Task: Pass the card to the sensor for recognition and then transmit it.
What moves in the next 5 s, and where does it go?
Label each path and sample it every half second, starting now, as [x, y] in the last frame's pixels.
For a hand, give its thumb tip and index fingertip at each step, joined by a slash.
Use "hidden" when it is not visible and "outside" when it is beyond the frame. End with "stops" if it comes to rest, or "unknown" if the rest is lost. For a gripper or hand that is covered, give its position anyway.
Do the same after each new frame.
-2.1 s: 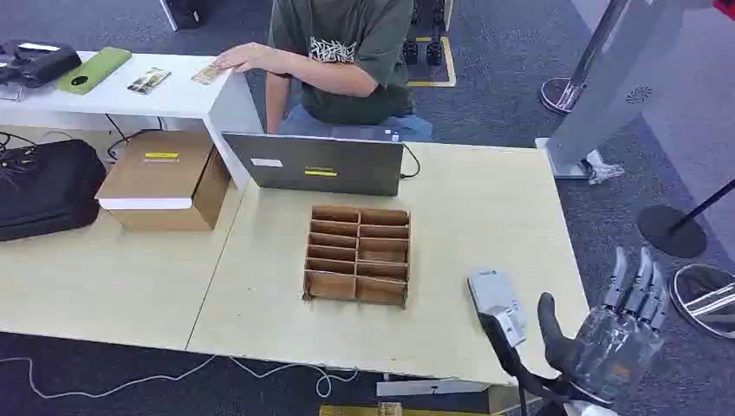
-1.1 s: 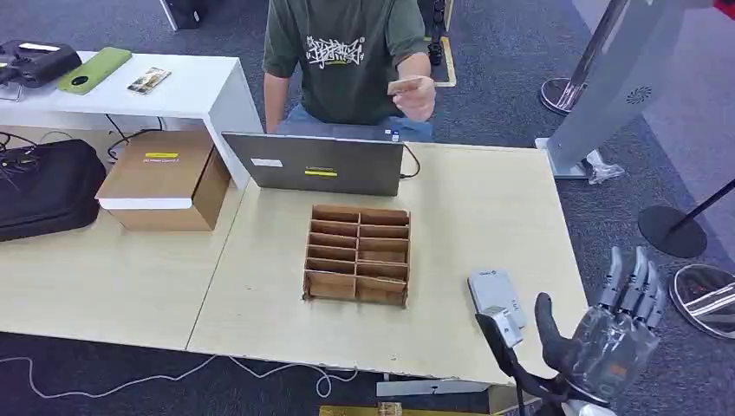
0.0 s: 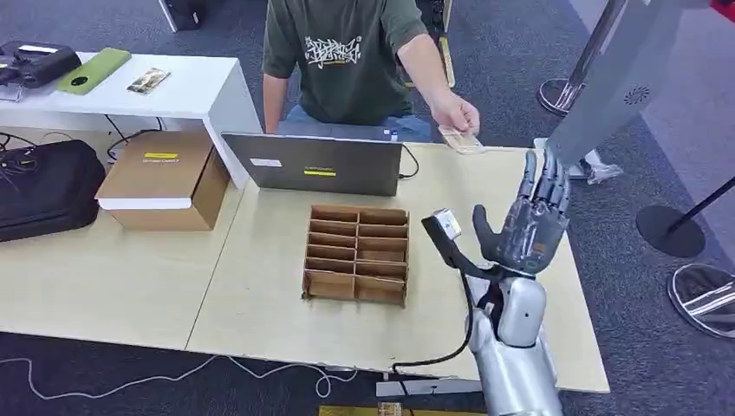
tan printed card: [462, 139] [455, 154] [453, 151] [451, 147] [452, 149] [455, 155] [480, 166] [510, 179] [530, 195] [543, 211] [558, 229]
right robot hand: [479, 207]/[531, 153] [449, 170]/[485, 105] [450, 162]/[472, 118] [451, 154]/[460, 132] [453, 154]/[460, 141] [456, 160]/[469, 147] [484, 170]/[490, 151] [519, 183]/[526, 167] [542, 200]/[550, 185] [554, 215]/[562, 200] [570, 233]/[578, 219]
human hand on the left: [464, 128]/[474, 132] [462, 151]/[472, 151] [455, 148]/[464, 149] [448, 145]/[456, 148] [436, 147]/[445, 153] [420, 152]/[432, 162] [418, 167]/[423, 177] stops

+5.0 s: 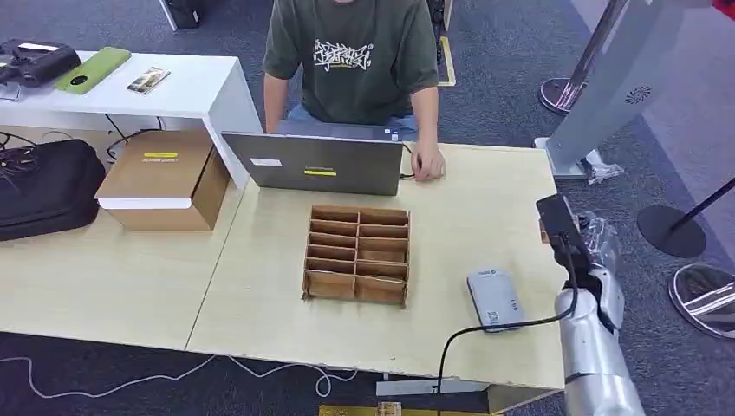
tan printed card: [558, 229] [562, 248] [566, 268] [544, 281] [527, 290] [540, 282] [545, 273] [536, 271] [517, 291] [512, 293] [497, 288]
right robot hand: [570, 233]/[578, 219] [573, 253]/[583, 240] [577, 274]/[588, 261] [556, 287]/[566, 274] [540, 294]/[548, 279] [551, 287]/[559, 273] [554, 279]/[563, 264] [544, 277]/[554, 259] [530, 295]/[539, 278] [524, 296]/[534, 279] [510, 291]/[518, 272]

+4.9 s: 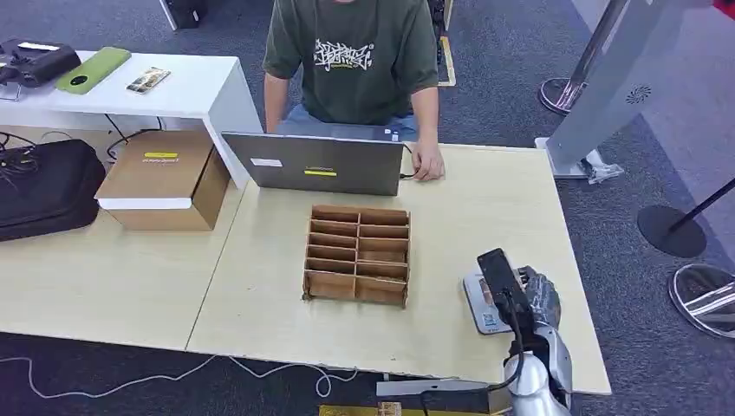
tan printed card: [500, 288] [485, 285] [482, 286] [500, 277] [514, 279] [509, 283] [496, 281] [496, 278] [510, 255] [530, 218] [504, 169]
right robot hand: [513, 292]/[521, 274] [497, 288]/[503, 268] [495, 290]/[501, 269] [511, 282]/[518, 264] [524, 284]/[533, 267] [520, 287]/[529, 269] [509, 283]/[516, 264] [507, 280]/[515, 260] [518, 260]/[523, 241] [529, 221]/[540, 210] [500, 173]/[510, 161]
human hand on the left: [415, 168]/[417, 177] [415, 168]/[416, 178] [415, 168]/[416, 178] [415, 168]/[416, 178] [415, 168]/[416, 177] [415, 168]/[416, 176] [415, 168]/[416, 177] [415, 168]/[416, 177] [415, 168]/[416, 177] [415, 168]/[416, 177] [442, 144]/[439, 155]

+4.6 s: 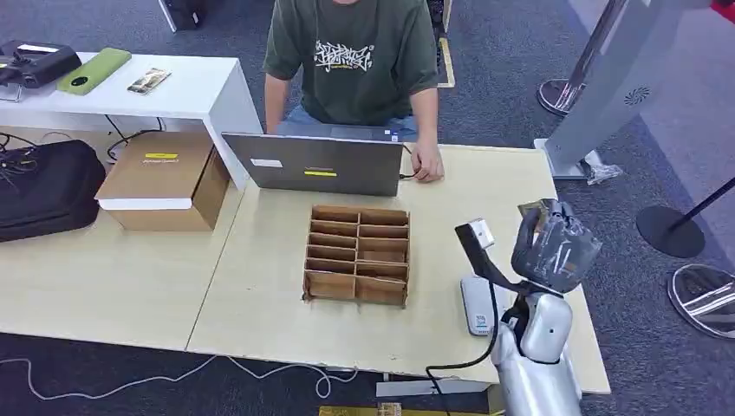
tan printed card: [534, 210] [497, 159] [472, 114] [465, 93] [409, 84] [283, 64] [223, 72] [215, 75] stops
right robot hand: [532, 213]/[543, 203] [492, 163]/[502, 150] [466, 120]/[475, 104] [462, 98]/[470, 81] [459, 100]/[471, 69] [461, 110]/[485, 43] [491, 136]/[534, 72] [522, 181]/[577, 122] [552, 229]/[617, 174] [575, 263]/[643, 205] [556, 300]/[611, 236]
human hand on the left: [415, 168]/[416, 177] [448, 138]/[444, 150] [466, 109]/[460, 120] [459, 90]/[455, 101] [408, 80]/[404, 92] [295, 60]/[291, 72] [239, 60]/[235, 74] [305, 95]/[304, 107] [398, 137]/[402, 145] [410, 146]/[413, 155] [409, 146]/[412, 155]

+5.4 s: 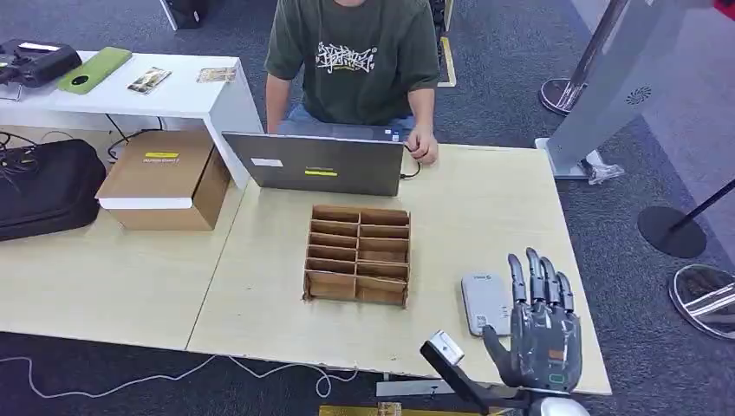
right robot hand: [487, 328]/[512, 255] [439, 334]/[457, 264] [404, 327]/[414, 261] [371, 317]/[374, 255] [364, 323]/[363, 262] [366, 319]/[364, 259] [382, 294]/[388, 234] [401, 277]/[412, 215] [405, 278]/[416, 217] [397, 308]/[408, 245] [385, 311]/[395, 248]

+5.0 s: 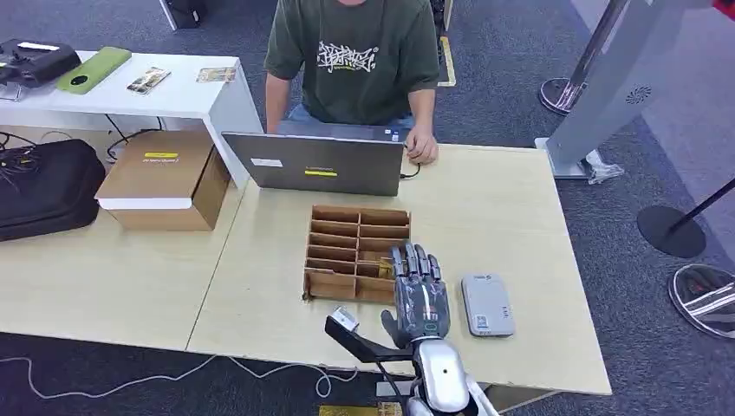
right robot hand: [385, 311]/[395, 248] [373, 311]/[381, 250] [368, 311]/[373, 250] [371, 300]/[375, 255] [372, 295]/[375, 255] [370, 301]/[376, 249] [372, 288]/[374, 261] [366, 305]/[372, 240] [371, 285]/[372, 259] [369, 287]/[371, 258] [365, 303]/[370, 241]

